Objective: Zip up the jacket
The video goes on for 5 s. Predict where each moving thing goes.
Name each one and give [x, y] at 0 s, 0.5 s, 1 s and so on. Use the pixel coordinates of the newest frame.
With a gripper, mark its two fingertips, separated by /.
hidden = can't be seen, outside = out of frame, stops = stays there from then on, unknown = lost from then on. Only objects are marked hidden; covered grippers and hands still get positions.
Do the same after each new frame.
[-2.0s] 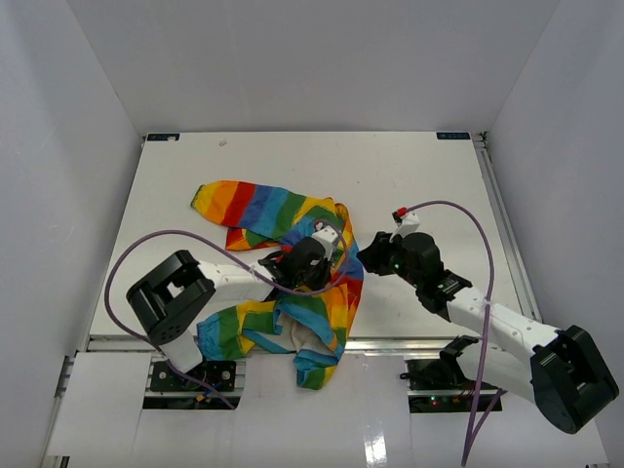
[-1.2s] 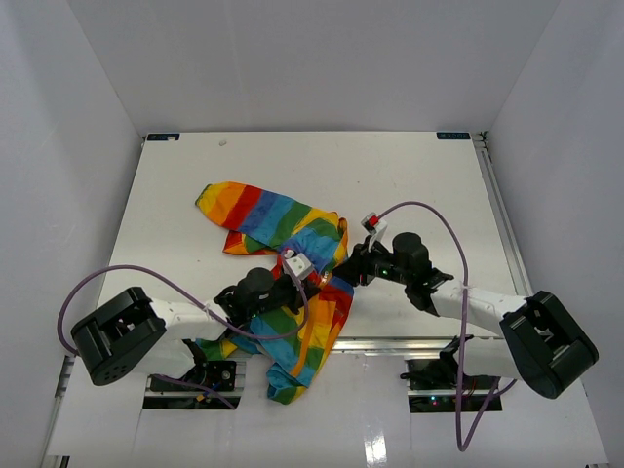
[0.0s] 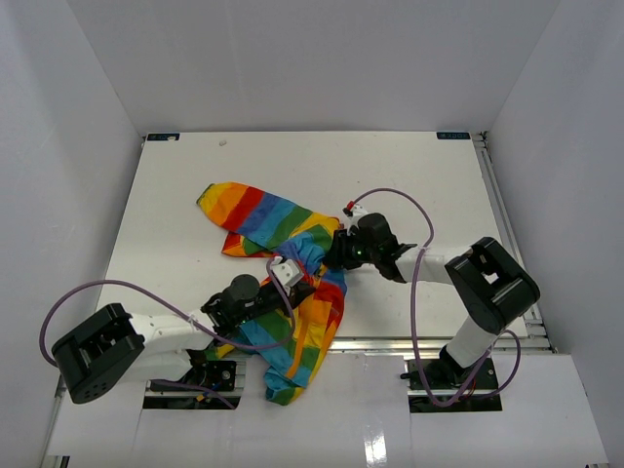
rainbow striped jacket: [279, 286] [281, 290] [280, 292] [275, 280] [270, 265] [267, 258] [267, 258] [266, 259] [265, 259] stops
robot's left gripper: [316, 287]/[316, 287] [317, 295]/[317, 295] [316, 301]/[316, 301] [309, 295]/[309, 295] [312, 228]/[312, 228] [292, 244]/[308, 258] [310, 221]/[321, 228] [311, 236]/[311, 236] [313, 231]/[313, 231] [311, 228]/[311, 228] [317, 234]/[317, 234]
robot's right gripper: [324, 260]/[333, 259] [329, 258]/[337, 253] [327, 268]/[339, 260] [321, 261]/[333, 258] [341, 233]/[349, 235] [335, 220]/[348, 222] [321, 225]/[332, 227] [323, 227]/[331, 228] [325, 230]/[327, 230] [328, 230]/[328, 230] [318, 211]/[318, 211]

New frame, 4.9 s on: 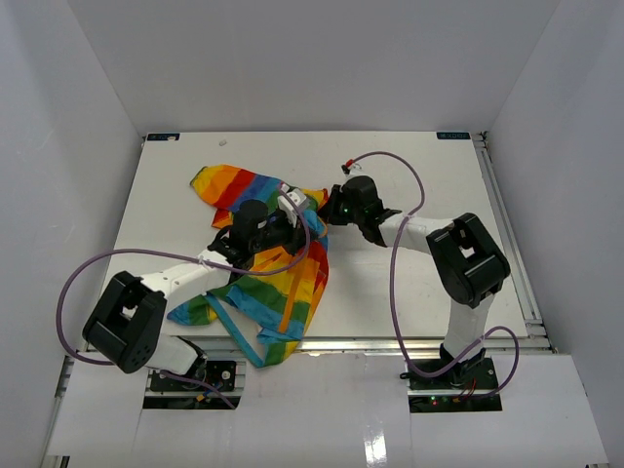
robot's left gripper: [318, 235]/[318, 235] [311, 235]/[311, 235] [308, 221]/[308, 221] [310, 225]/[310, 225] [311, 228]/[311, 228] [311, 229]/[311, 229] [311, 229]/[311, 229] [310, 229]/[310, 229] [292, 230]/[304, 236] [305, 254]/[314, 260] [309, 260]/[309, 260]
robot's right gripper: [321, 213]/[321, 213] [315, 220]/[315, 220] [333, 236]/[342, 232] [320, 238]/[324, 230] [314, 249]/[318, 235] [306, 248]/[309, 236] [305, 248]/[306, 243] [307, 241]/[307, 241] [312, 241]/[312, 241] [314, 239]/[314, 239] [317, 237]/[317, 237]

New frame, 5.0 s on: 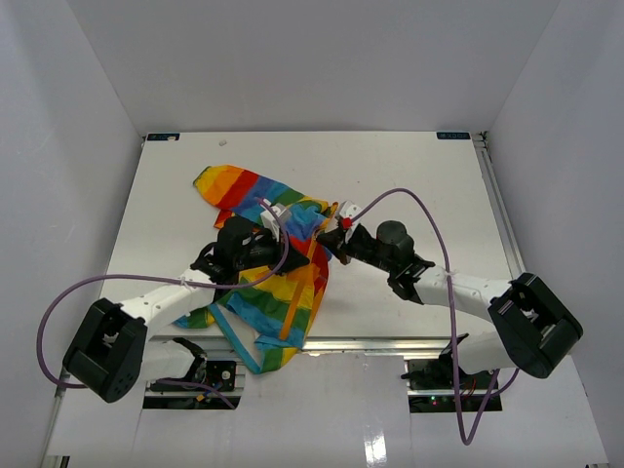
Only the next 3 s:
rainbow striped jacket: [263, 264] [264, 264] [265, 263] [265, 262] [265, 260] [279, 252] [312, 221]
robot's left gripper: [309, 260]/[309, 260] [307, 264]/[307, 264] [305, 265]/[305, 265] [301, 263]/[301, 263] [291, 254]/[291, 254] [290, 239]/[290, 239] [288, 207]/[309, 214]
robot's right gripper: [317, 237]/[317, 237] [321, 230]/[321, 230] [329, 208]/[329, 208] [338, 188]/[338, 188] [333, 181]/[333, 181] [361, 180]/[361, 180] [379, 174]/[401, 174]

